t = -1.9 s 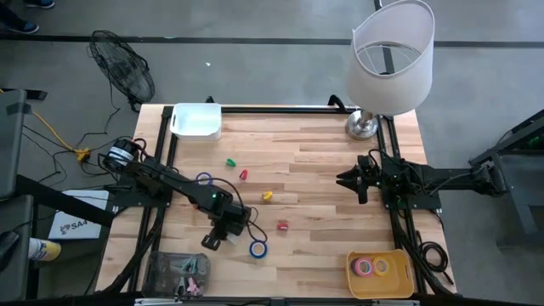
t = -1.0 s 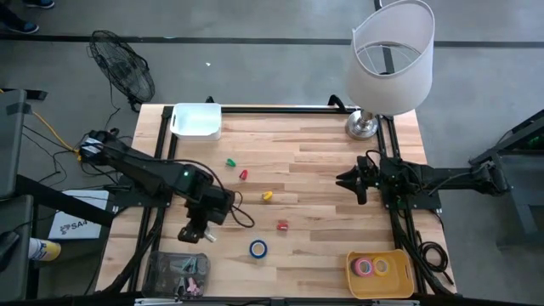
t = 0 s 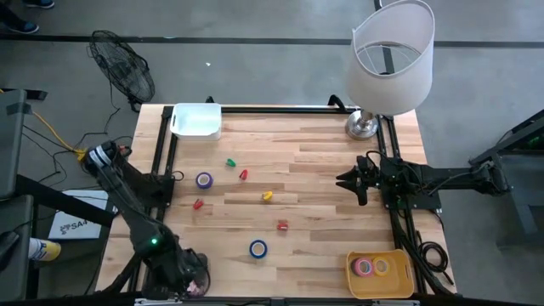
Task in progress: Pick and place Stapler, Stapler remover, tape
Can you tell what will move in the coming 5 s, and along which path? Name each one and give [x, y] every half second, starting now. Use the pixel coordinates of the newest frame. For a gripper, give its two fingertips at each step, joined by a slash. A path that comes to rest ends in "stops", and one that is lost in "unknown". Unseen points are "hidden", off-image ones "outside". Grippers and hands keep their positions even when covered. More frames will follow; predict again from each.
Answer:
purple tape roll: [204, 180] [204, 180] [204, 180] [204, 180] [204, 180] [204, 180] [204, 180] [204, 180] [204, 180] [206, 182] [223, 178]
robot's left gripper: [166, 273]/[164, 280] [168, 269]/[168, 275] [167, 268]/[168, 277] [165, 258]/[165, 279] [174, 222]/[179, 242] [195, 177]/[202, 195] [203, 168]/[213, 183] [205, 174]/[216, 188] [206, 181]/[217, 194] [209, 184]/[217, 192] [224, 182]/[225, 184]

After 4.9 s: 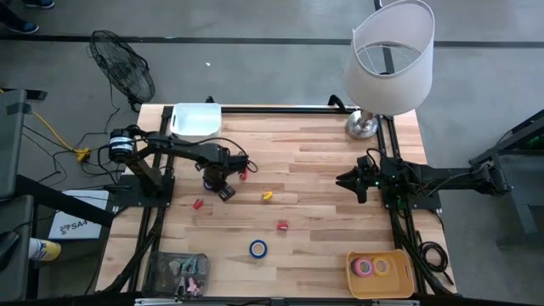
purple tape roll: [211, 183] [273, 160] [295, 155] [295, 156] [296, 157] [297, 157] [298, 156] [302, 157] [319, 171] [342, 203] [364, 245]
robot's left gripper: [216, 185]/[218, 188] [278, 164]/[278, 167] [299, 159]/[298, 163] [299, 163]/[298, 166] [299, 163]/[298, 167] [298, 165]/[297, 168] [299, 163]/[298, 167] [300, 154]/[297, 167] [296, 153]/[294, 169] [290, 156]/[287, 172] [287, 159]/[282, 175]
robot's right gripper: [336, 183]/[336, 179] [335, 171]/[335, 167] [341, 148]/[342, 142] [312, 148]/[313, 136] [297, 158]/[298, 143] [297, 151]/[298, 139] [297, 148]/[297, 146] [301, 150]/[301, 148] [322, 165]/[322, 164] [347, 196]/[348, 195] [371, 242]/[372, 241]

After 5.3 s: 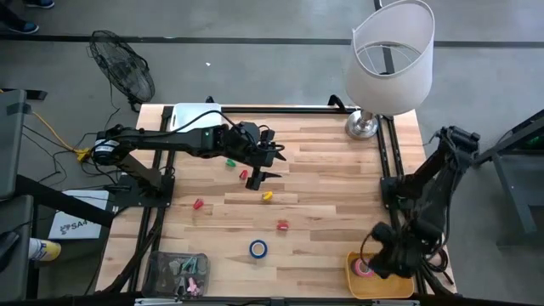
blue tape roll: [258, 249] [258, 249] [258, 249] [258, 249] [258, 249] [258, 249] [258, 249] [258, 249] [258, 249] [264, 245] [277, 234]
robot's left gripper: [286, 160]/[282, 175] [286, 160]/[281, 175] [286, 160]/[281, 175] [272, 167]/[266, 182] [246, 184]/[245, 198] [241, 204]/[244, 217] [249, 225]/[256, 236] [253, 234]/[261, 244] [251, 235]/[257, 244] [251, 238]/[257, 247] [252, 239]/[254, 244]
robot's right gripper: [386, 261]/[387, 260] [388, 262]/[389, 261] [385, 265]/[389, 259] [379, 253]/[385, 245] [371, 229]/[376, 220] [360, 218]/[365, 209] [360, 217]/[364, 207] stops

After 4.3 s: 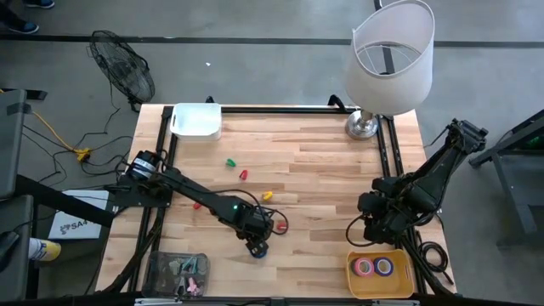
blue tape roll: [258, 249] [272, 238] [285, 228] [300, 216] [311, 208] [316, 206] [325, 209] [337, 214] [355, 224] [385, 247] hidden
robot's left gripper: [251, 234]/[256, 243] [252, 238]/[257, 246] [258, 237]/[259, 238] [300, 203]/[300, 206] [314, 195]/[315, 198] [316, 190]/[317, 192] [318, 188]/[319, 193] [313, 185]/[314, 196] [305, 185]/[305, 196] [298, 170]/[297, 181] [282, 155]/[280, 165]
robot's right gripper: [359, 216]/[361, 205] [359, 215]/[361, 205] [354, 216]/[356, 205] [333, 228]/[333, 215] [321, 220]/[320, 207] [315, 225]/[313, 211] [314, 220]/[313, 217] [317, 217]/[316, 215] [355, 232]/[355, 230] [391, 260]/[391, 259] [389, 288]/[391, 287]

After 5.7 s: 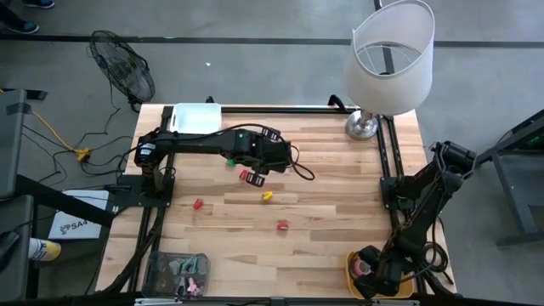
robot's left gripper: [272, 150]/[269, 159] [266, 143]/[263, 152] [264, 141]/[260, 150] [258, 147]/[254, 156] [259, 178]/[256, 186] [278, 196]/[274, 205] [283, 211]/[280, 223] [289, 218]/[285, 233] [289, 217]/[285, 232] [287, 216]/[283, 230] [285, 223]/[283, 231]
robot's right gripper: [377, 292]/[380, 290] [376, 294]/[383, 289] [377, 295]/[385, 289] [369, 278]/[376, 272] [365, 226]/[370, 218] [358, 183]/[361, 173] [352, 168]/[355, 158] [351, 164]/[354, 154] [359, 166]/[362, 157] [356, 171]/[357, 163] [355, 166]/[357, 158]

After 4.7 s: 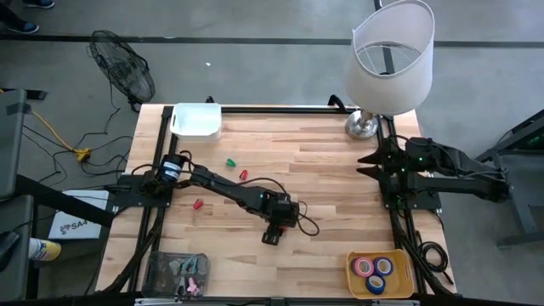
robot's left gripper: [287, 218]/[283, 229] [285, 223]/[283, 231] [285, 223]/[282, 231] [285, 222]/[282, 230] [285, 222]/[282, 230] [285, 222]/[282, 230] [285, 223]/[282, 231] [283, 223]/[281, 230] [281, 215]/[280, 218] [249, 158]/[250, 161] [218, 109]/[218, 112]
robot's right gripper: [356, 170]/[357, 162] [354, 163]/[356, 155] [341, 168]/[342, 160] [336, 179]/[337, 171] [342, 175]/[344, 167] [342, 174]/[343, 165] [338, 180]/[339, 170] [338, 184]/[338, 174] [339, 186]/[338, 177] [338, 180]/[338, 171] [337, 181]/[338, 172]

